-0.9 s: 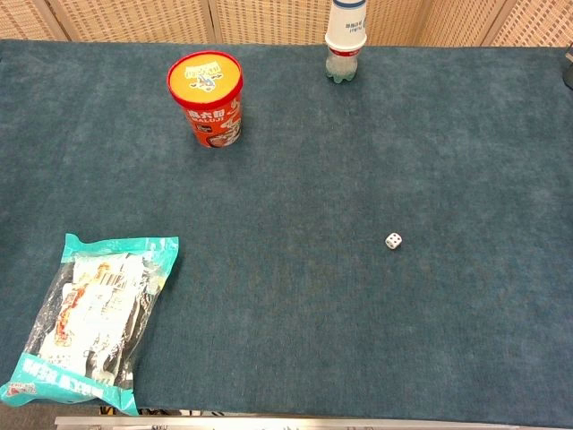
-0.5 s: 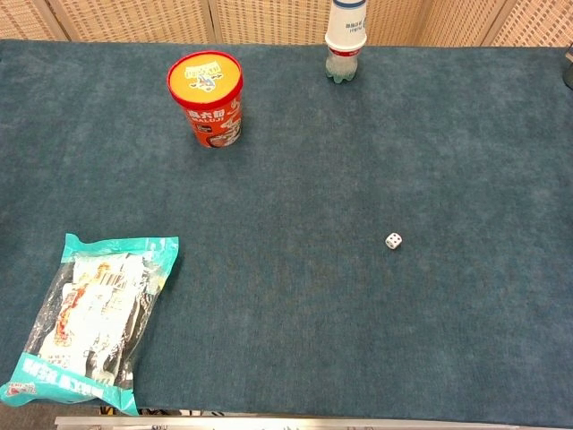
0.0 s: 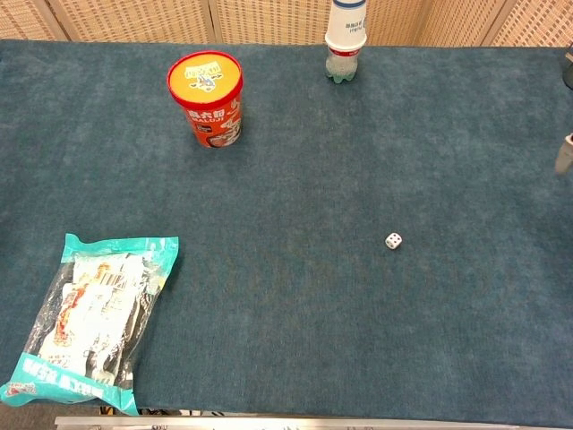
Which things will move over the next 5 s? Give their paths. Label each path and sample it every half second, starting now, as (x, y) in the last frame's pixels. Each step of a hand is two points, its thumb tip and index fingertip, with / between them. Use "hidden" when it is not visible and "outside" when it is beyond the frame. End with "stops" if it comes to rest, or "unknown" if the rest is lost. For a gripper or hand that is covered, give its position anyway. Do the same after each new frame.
small white die: (393, 241) (393, 241) (393, 241) (393, 241) (393, 241) (393, 241) (397, 238) (403, 234) stops
silver robot hand: (560, 169)/(571, 170) (464, 186)/(504, 189) (397, 212)/(430, 211) (378, 236)/(408, 233) (378, 249)/(406, 245) (384, 246)/(410, 243) (391, 244)/(416, 240) (404, 240)/(429, 236) (415, 235)/(442, 232) (425, 239)/(455, 238) (425, 243)/(453, 242)

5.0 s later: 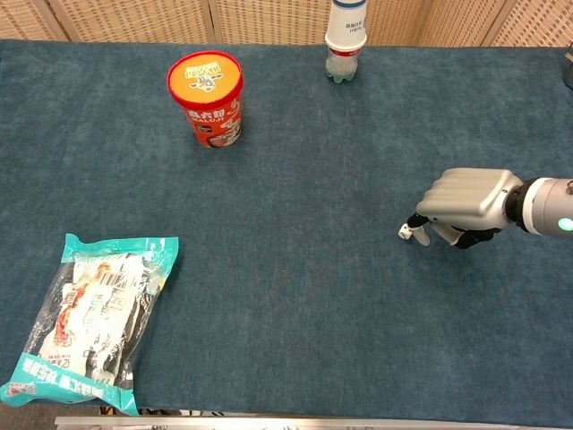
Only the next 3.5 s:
small white die: (406, 232) (406, 232) (403, 230) (390, 221) (385, 218) stops
silver robot hand: (425, 243)/(453, 242) (422, 241)/(449, 239) (421, 238)/(441, 236) (404, 226)/(429, 225) (403, 209)/(432, 211) (449, 167)/(488, 173) outside outside

